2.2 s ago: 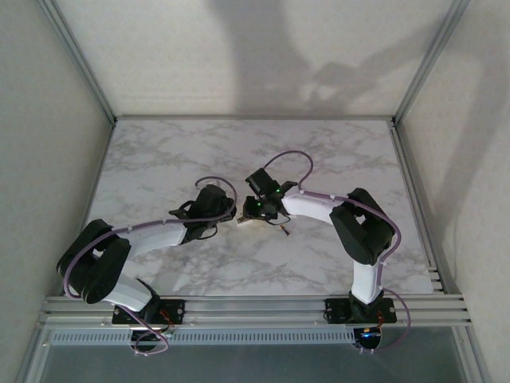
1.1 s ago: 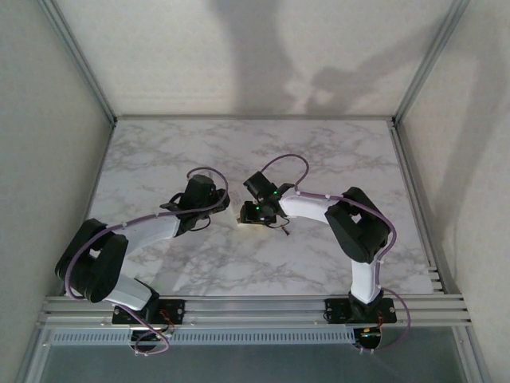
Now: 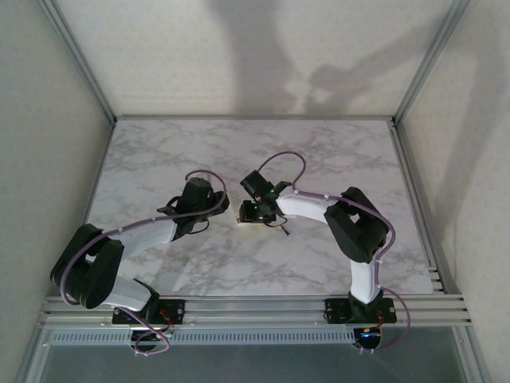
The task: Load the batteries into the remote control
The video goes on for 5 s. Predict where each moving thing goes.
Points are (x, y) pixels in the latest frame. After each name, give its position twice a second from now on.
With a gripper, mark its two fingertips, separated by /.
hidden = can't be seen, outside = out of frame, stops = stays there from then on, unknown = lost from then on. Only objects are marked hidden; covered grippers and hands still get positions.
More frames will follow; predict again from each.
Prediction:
robot's left gripper: (215, 200)/(224, 198) (214, 207)/(223, 204) (214, 207)/(223, 204) (214, 206)/(223, 203) (214, 210)/(223, 208) (228, 222)/(228, 222) (230, 224)/(230, 224) (232, 225)/(232, 225) stops

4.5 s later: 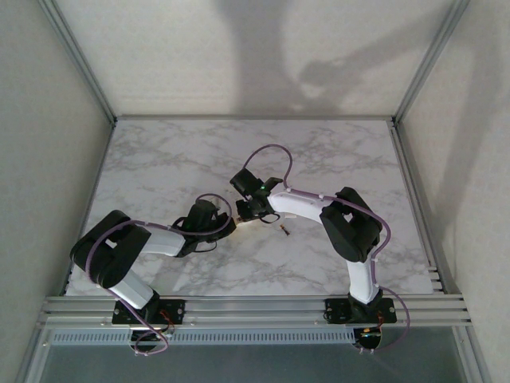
robot's left gripper: (234, 224)/(234, 224) (234, 224)/(234, 224) (234, 224)/(234, 224) (234, 224)/(234, 224) (234, 224)/(234, 224) (234, 224)/(234, 224) (231, 223)/(231, 223) (220, 214)/(220, 214) (221, 215)/(221, 215) (222, 217)/(222, 217) (225, 220)/(225, 220)

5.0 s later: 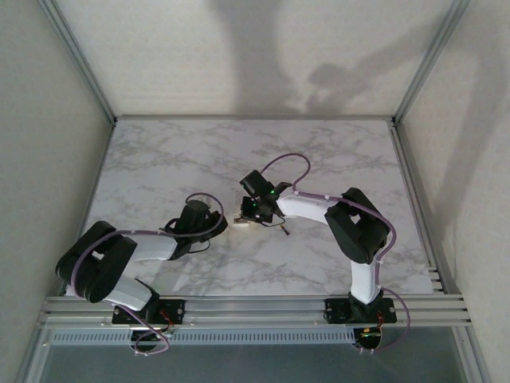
robot's left gripper: (225, 221)/(225, 221) (229, 225)/(229, 225) (229, 225)/(229, 225) (224, 221)/(224, 221) (226, 222)/(226, 222) (231, 223)/(231, 223) (232, 223)/(232, 223) (232, 223)/(232, 223) (234, 224)/(234, 224) stops
robot's right gripper: (245, 216)/(248, 217) (247, 216)/(249, 217) (245, 214)/(247, 215) (247, 215)/(249, 216) (247, 215)/(248, 215) (247, 214)/(248, 215) (245, 214)/(247, 215) (243, 214)/(247, 216) (239, 214)/(246, 217) (241, 215)/(248, 218) (250, 207)/(258, 211)

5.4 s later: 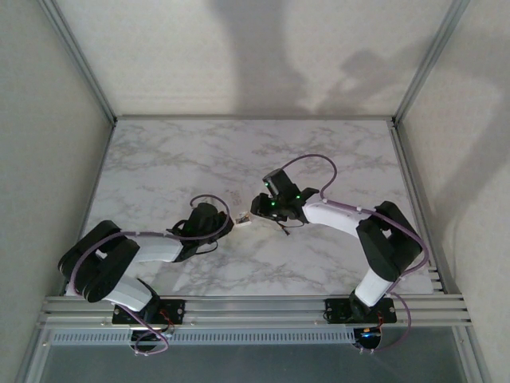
black and copper battery: (253, 214) (248, 215) (245, 216) (245, 216) (246, 216) (249, 214) (246, 214) (245, 216) stops
robot's right gripper: (254, 210)/(262, 212) (247, 213)/(255, 216) (245, 214)/(252, 216) (246, 213)/(249, 214) (248, 214)/(250, 216) (253, 209)/(255, 211) (251, 208)/(254, 210) (247, 214)/(249, 216) stops

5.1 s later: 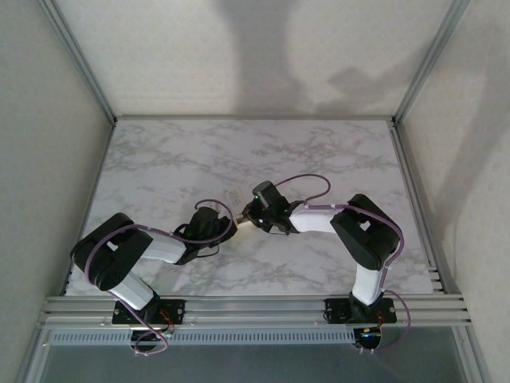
black and copper battery: (242, 217) (246, 215) (251, 213) stops
robot's left gripper: (235, 226)/(235, 226) (237, 225)/(237, 225) (251, 222)/(251, 222) (233, 220)/(233, 220) (237, 224)/(237, 224) (239, 225)/(239, 225) (240, 225)/(240, 225) (240, 225)/(240, 225) (242, 226)/(242, 226) (244, 224)/(244, 224) (245, 223)/(245, 223)
robot's right gripper: (245, 214)/(248, 216) (248, 212)/(251, 214) (259, 206)/(262, 208) (258, 206)/(260, 208) (255, 205)/(258, 207) (254, 207)/(257, 209) (251, 207)/(257, 212) (253, 208)/(261, 213) (248, 203)/(258, 203) (250, 204)/(258, 203) (251, 208)/(257, 206)

